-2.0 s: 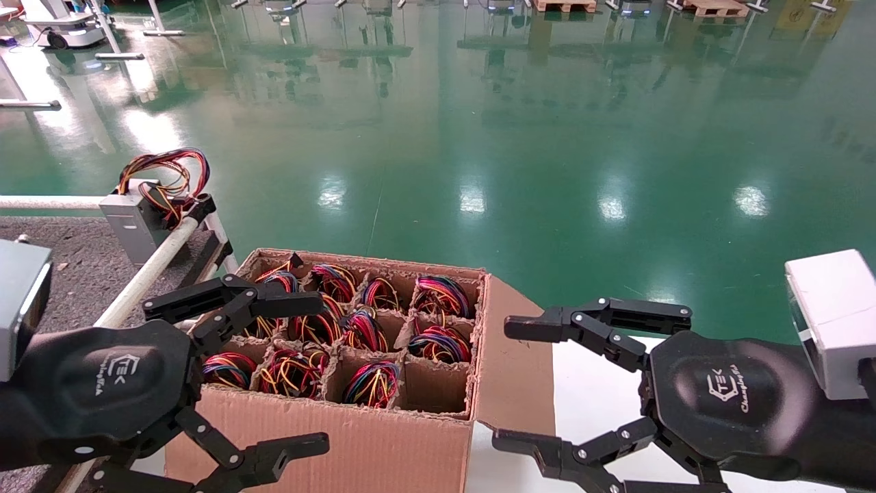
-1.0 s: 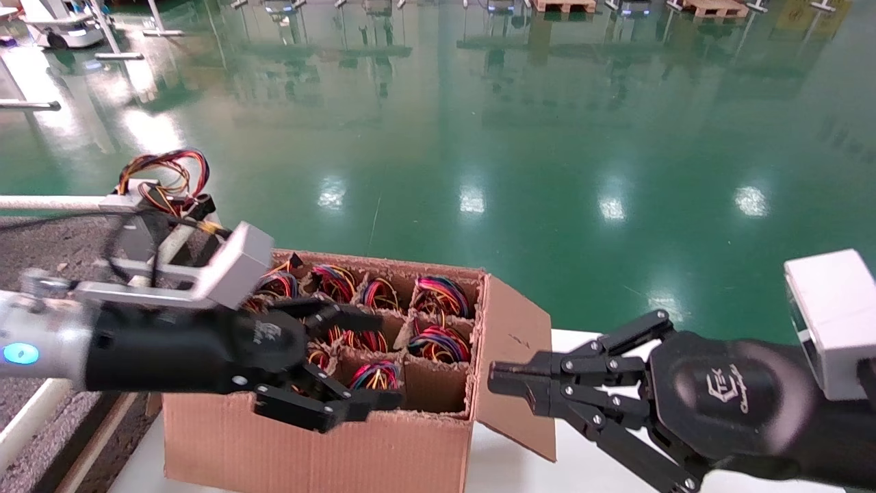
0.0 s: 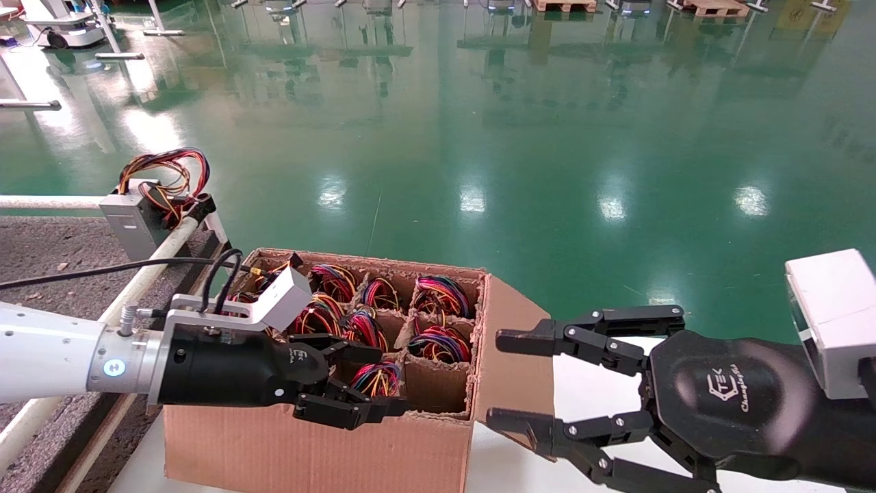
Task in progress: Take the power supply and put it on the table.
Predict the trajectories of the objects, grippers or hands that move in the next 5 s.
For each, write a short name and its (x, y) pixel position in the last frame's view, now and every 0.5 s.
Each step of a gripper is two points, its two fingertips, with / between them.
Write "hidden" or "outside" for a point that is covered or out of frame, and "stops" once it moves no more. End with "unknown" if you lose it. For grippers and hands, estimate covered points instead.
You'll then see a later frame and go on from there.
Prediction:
grey power supply with coloured cables: (372, 394) (372, 394) (374, 394) (370, 348) (367, 302) (338, 241) (208, 116) (212, 97) (181, 100) (184, 92) (110, 86)
robot's left gripper: (393, 413)/(378, 366) (391, 408)/(378, 373) (391, 398)/(384, 383) (387, 359)/(385, 355) (377, 266)/(375, 263) (340, 116)/(338, 113) outside outside outside outside outside
robot's right gripper: (513, 401)/(514, 364) (523, 431)/(525, 342) (533, 448)/(534, 332) stops

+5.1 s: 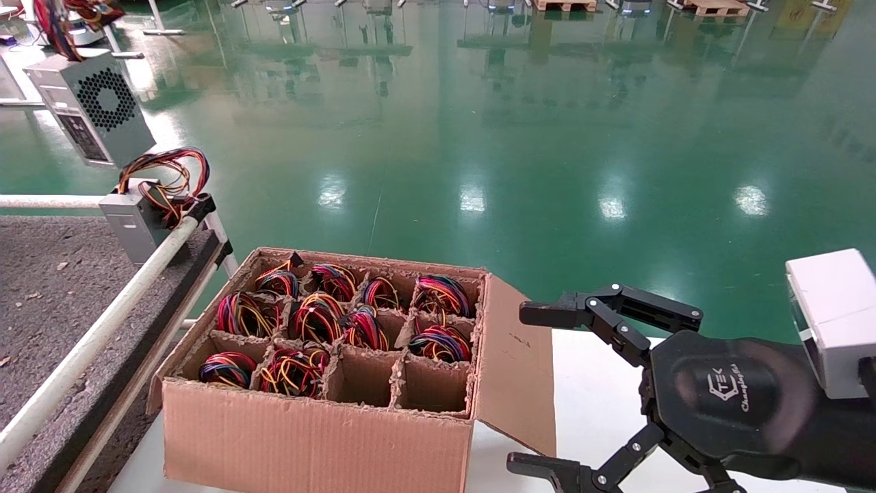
grey power supply with coloured cables: (90, 85) (70, 95) (52, 107) (37, 134) (24, 161) (22, 183) (43, 191) (54, 203) (64, 211) (72, 219) (81, 228)
robot's left gripper: outside outside outside outside outside outside outside (5, 94)/(1, 93) (22, 107)/(19, 105) (20, 120)/(16, 118) (34, 134)/(30, 132)

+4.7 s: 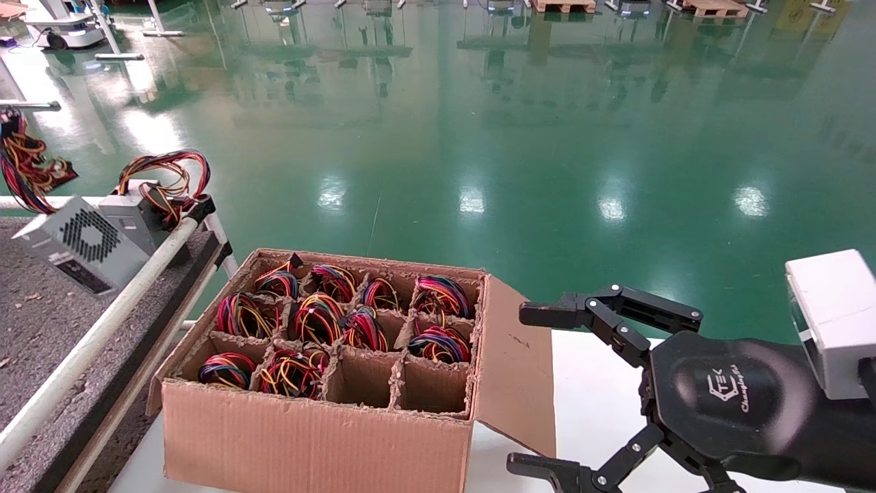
grey power supply with coloured cables: (74, 222) (86, 231) (109, 232) (121, 233) (121, 234) (122, 235) (123, 238) (129, 247) stops
robot's left gripper: (17, 125)/(13, 123) (50, 137)/(47, 135) (84, 138)/(81, 136) (107, 147)/(104, 145) (109, 147)/(103, 144) (115, 151)/(95, 140) (123, 159)/(80, 134) (129, 133)/(70, 103) (129, 32)/outside outside outside

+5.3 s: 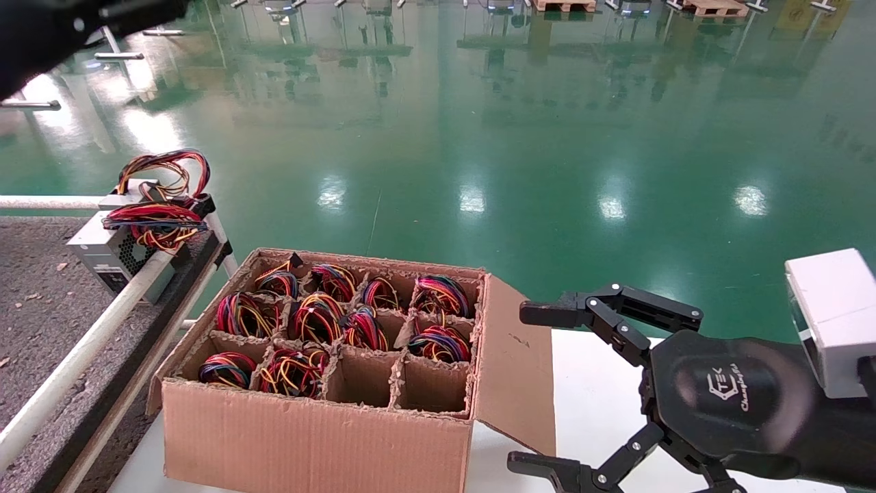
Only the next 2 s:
grey power supply with coloured cables: (130, 249) (130, 249) (120, 260) (109, 271) (101, 279)
grey power supply with coloured cables: (153, 208) (153, 208) (144, 214) (134, 220) (126, 225)
foam-topped table with white rails: (85, 323) (85, 323) (79, 328) (73, 333) (68, 337)
robot's left gripper: outside (262, 89)/(213, 27) (310, 317)/(293, 226) (311, 481)/(314, 355) (312, 453)/(312, 334)

